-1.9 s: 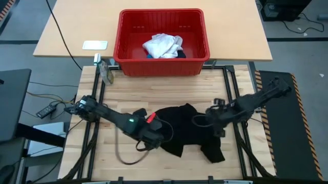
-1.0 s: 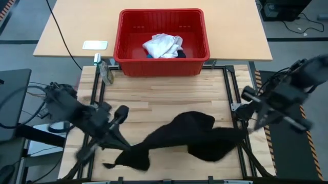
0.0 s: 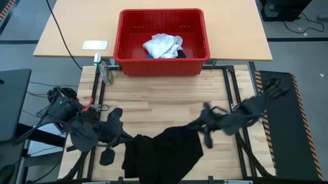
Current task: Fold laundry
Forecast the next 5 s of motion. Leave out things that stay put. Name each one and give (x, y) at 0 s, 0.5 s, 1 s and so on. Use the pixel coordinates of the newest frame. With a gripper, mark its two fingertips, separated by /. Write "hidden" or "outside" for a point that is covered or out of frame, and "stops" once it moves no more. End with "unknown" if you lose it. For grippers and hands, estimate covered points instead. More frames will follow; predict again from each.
black t-shirt: (161, 153) (161, 153) (161, 153) (163, 152) (164, 151) (183, 151) (189, 145) (177, 133) (176, 127) (173, 126) (172, 126)
robot's left gripper: (135, 140)/(135, 140) (135, 136)/(135, 136) (136, 134)/(136, 134) (133, 125)/(133, 125) (130, 135)/(130, 135) (130, 177)/(130, 177) (129, 170)/(129, 170) (140, 122)/(140, 122) (134, 101)/(134, 101) (130, 86)/(131, 88) (154, 104)/(155, 107)
robot's right gripper: (186, 129)/(187, 125) (162, 146)/(164, 140) (152, 152)/(153, 146) (154, 157)/(154, 157) (187, 141)/(186, 141) (249, 139)/(249, 138) (270, 144)/(270, 144) (213, 81)/(213, 81) (187, 82)/(187, 82) (189, 76)/(192, 73) (191, 105)/(192, 103)

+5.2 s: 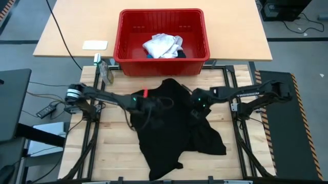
black t-shirt: (172, 126) (172, 126) (171, 126) (170, 125) (169, 123) (169, 121) (166, 113) (163, 107) stops
robot's left gripper: (158, 115)/(160, 118) (151, 127)/(152, 130) (149, 126)/(150, 129) (141, 129)/(143, 132) (139, 134)/(140, 137) (140, 129)/(142, 132) (133, 109)/(135, 112) (142, 108)/(144, 111) (153, 146)/(153, 150) (149, 151)/(150, 157) (155, 152)/(155, 152)
robot's right gripper: (190, 112)/(191, 111) (201, 102)/(202, 101) (196, 101)/(196, 100) (199, 107)/(200, 107) (200, 90)/(200, 90) (195, 122)/(195, 122) (192, 110)/(192, 109) (195, 112)/(195, 112) (203, 133)/(203, 131) (209, 141)/(209, 136) (205, 132)/(205, 128)

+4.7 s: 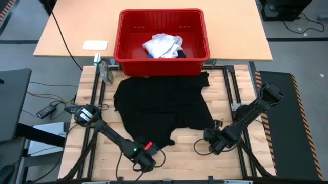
black t-shirt: (163, 107) (162, 108) (165, 110) (177, 125) (180, 131) (180, 131) (176, 126) (166, 114) (162, 109) stops
robot's left gripper: (149, 151)/(150, 154) (154, 149)/(154, 149) (150, 146)/(150, 146) (143, 154)/(143, 154) (145, 159)/(146, 162) (152, 138)/(153, 141) (147, 124)/(147, 125) (130, 99)/(131, 99) (140, 112)/(141, 113) (143, 138)/(144, 143) (142, 151)/(142, 157)
robot's right gripper: (208, 138)/(209, 133) (203, 130)/(204, 127) (216, 133)/(216, 133) (227, 137)/(227, 137) (224, 153)/(223, 150) (205, 131)/(206, 130) (195, 116)/(195, 116) (192, 96)/(192, 96) (196, 117)/(197, 116) (191, 136)/(190, 134) (194, 139)/(193, 136)

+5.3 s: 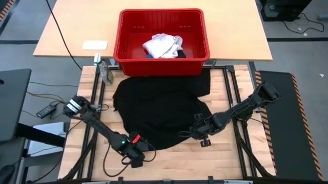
black t-shirt: (162, 109) (162, 109) (165, 115) (168, 124) (171, 129) (173, 130) (175, 129) (180, 125) stops
robot's left gripper: (143, 147)/(143, 152) (144, 146)/(145, 149) (146, 161)/(146, 161) (148, 182)/(148, 182) (152, 173)/(152, 177) (157, 132)/(157, 135) (163, 123)/(163, 124) (182, 115)/(182, 116) (166, 109)/(167, 110) (136, 116)/(138, 118) (120, 113)/(124, 115)
robot's right gripper: (196, 135)/(195, 129) (199, 131)/(199, 127) (214, 142)/(214, 142) (224, 154)/(224, 154) (223, 158)/(220, 154) (186, 127)/(187, 124) (201, 124)/(201, 124) (207, 107)/(208, 106) (192, 112)/(193, 111) (177, 123)/(178, 122) (166, 128)/(167, 127)

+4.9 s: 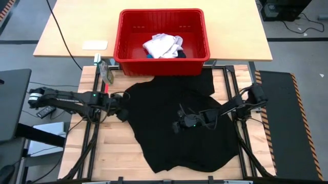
black t-shirt: (180, 123) (180, 123) (181, 124) (181, 126) (181, 128) (180, 128) (179, 128) (178, 129) (167, 131) (161, 132) (163, 128)
robot's left gripper: (120, 112)/(124, 114) (122, 114)/(126, 116) (124, 121)/(124, 121) (115, 142)/(115, 142) (129, 130)/(129, 130) (111, 149)/(111, 149) (127, 128)/(127, 130) (151, 108)/(151, 109) (128, 116)/(128, 116) (120, 127)/(120, 128) (143, 109)/(143, 109)
robot's right gripper: (168, 126)/(169, 126) (160, 130)/(164, 130) (176, 142)/(177, 142) (192, 150)/(192, 150) (191, 137)/(191, 137) (197, 147)/(197, 147) (203, 139)/(203, 139) (203, 133)/(204, 133) (200, 141)/(200, 141) (197, 142)/(197, 142) (211, 120)/(212, 120)

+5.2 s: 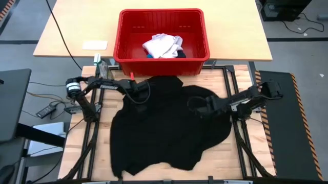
black t-shirt: (165, 126) (160, 123) (159, 122) (159, 122) (159, 122) (159, 122) (161, 128) (164, 133) (166, 135) (165, 127) (165, 125)
robot's left gripper: (140, 106)/(140, 106) (128, 99)/(128, 100) (125, 99)/(125, 99) (133, 121)/(133, 123) (124, 153)/(121, 160) (124, 158)/(123, 164) (125, 171)/(124, 171) (122, 175)/(122, 175) (121, 154)/(121, 154) (129, 119)/(129, 120) (126, 112)/(127, 117)
robot's right gripper: (213, 110)/(213, 110) (196, 119)/(196, 119) (201, 143)/(201, 143) (194, 148)/(196, 142) (192, 150)/(193, 143) (192, 150)/(192, 150) (201, 159)/(201, 159) (231, 183)/(231, 182) (229, 169)/(229, 169) (221, 141)/(221, 141) (218, 141)/(221, 139)

